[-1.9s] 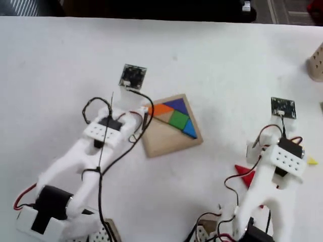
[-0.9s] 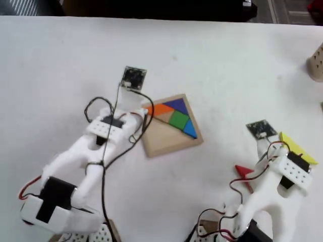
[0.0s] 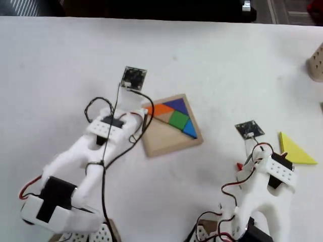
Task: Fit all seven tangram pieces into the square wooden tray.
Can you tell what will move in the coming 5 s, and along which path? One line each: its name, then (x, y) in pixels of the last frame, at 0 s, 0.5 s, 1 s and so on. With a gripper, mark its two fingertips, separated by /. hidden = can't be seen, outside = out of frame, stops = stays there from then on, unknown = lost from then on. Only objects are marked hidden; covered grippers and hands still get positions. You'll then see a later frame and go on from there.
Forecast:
red triangle tangram piece: (254, 182) (254, 182) (254, 182) (254, 182) (256, 185) (258, 187) (261, 191) (259, 193) stops
right gripper: (245, 182)/(267, 174) (244, 182)/(267, 174) (243, 182)/(266, 173) (243, 183)/(266, 172) (247, 183)/(268, 172) (249, 186)/(269, 174) (247, 196)/(268, 185) (249, 200)/(270, 193) (250, 194)/(271, 191) stops

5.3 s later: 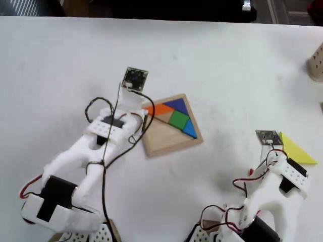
red triangle tangram piece: (260, 193) (260, 199) (259, 205) (257, 206) (255, 202) (251, 182) (251, 182) (251, 182) (251, 182) (252, 183) (249, 178)
right gripper: (249, 195)/(270, 193) (249, 194)/(270, 193) (253, 195)/(272, 190) (259, 197)/(275, 191) (257, 203)/(273, 200) (252, 184)/(269, 182) (248, 178)/(267, 178) (246, 178)/(265, 179) (246, 177)/(265, 178) (245, 181)/(263, 184) (243, 177)/(260, 179)

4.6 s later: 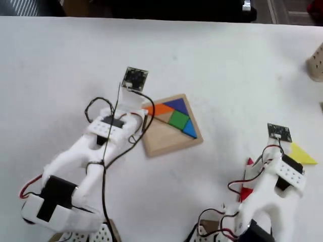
red triangle tangram piece: (252, 184) (249, 177) (242, 180) (243, 179) (243, 173) (233, 153) (186, 133) (165, 129) (163, 126) (159, 127) (154, 128)
left gripper: (130, 124)/(136, 126) (130, 124)/(136, 126) (130, 124)/(136, 126) (130, 124)/(136, 126) (126, 122)/(132, 124) (105, 114)/(111, 115) (87, 112)/(93, 112) (83, 112)/(89, 111) stops
right gripper: (245, 182)/(262, 186) (242, 176)/(259, 177) (234, 176)/(253, 176) (234, 176)/(253, 176) (235, 170)/(254, 170) (224, 151)/(243, 150) (179, 136)/(196, 131) (157, 133)/(175, 126) (155, 129)/(173, 123) (151, 130)/(170, 124) (146, 131)/(166, 125)

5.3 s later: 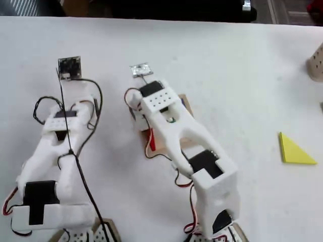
left gripper: (83, 112)/(89, 111) (83, 112)/(89, 111) (84, 112)/(90, 112) (89, 114)/(95, 113) (94, 115)/(100, 115) (99, 119)/(105, 119) stops
right gripper: (146, 130)/(167, 124) (154, 123)/(174, 118) (162, 119)/(181, 114) (167, 122)/(183, 118) (172, 125)/(185, 123) (172, 126)/(181, 124) (168, 129)/(177, 126) (185, 123)/(195, 121) (237, 134)/(250, 132) (274, 150)/(295, 142) (286, 153)/(304, 144)

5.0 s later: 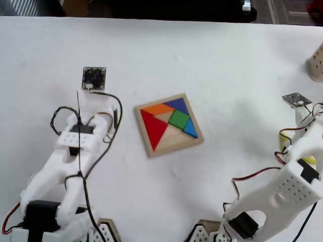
yellow triangle tangram piece: (294, 152) (297, 150) (279, 146) (246, 139) (203, 137) (176, 138) (170, 138) (169, 138) (169, 138) (168, 137) (167, 133)
left gripper: (100, 118)/(106, 119) (100, 118)/(106, 119) (99, 117)/(105, 117) (98, 116)/(104, 116) (94, 114)/(100, 114) (84, 109)/(90, 109) stops
right gripper: (286, 153)/(304, 144) (291, 153)/(305, 143) (273, 152)/(285, 140) (242, 150)/(252, 135) (205, 148)/(206, 130) (182, 149)/(178, 129) (179, 138)/(173, 118) (179, 124)/(174, 104) (179, 127)/(180, 111) (180, 138)/(189, 130) (184, 140)/(191, 136)

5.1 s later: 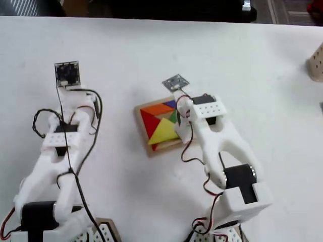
yellow triangle tangram piece: (167, 133) (169, 134) (172, 136) stops
left gripper: (82, 108)/(88, 108) (82, 108)/(88, 108) (82, 108)/(88, 108) (82, 108)/(88, 108) (83, 114)/(89, 113) (84, 141)/(90, 141) (80, 164)/(86, 165) (78, 167)/(84, 168) (79, 171)/(85, 172) stops
right gripper: (185, 141)/(191, 137) (179, 140)/(185, 136) (173, 138)/(179, 135) (173, 138)/(180, 135) (197, 144)/(203, 142) (206, 157)/(212, 155) (205, 161)/(211, 160) (202, 159)/(209, 157) (199, 150)/(206, 149) (192, 158)/(198, 155) (189, 170)/(196, 167)

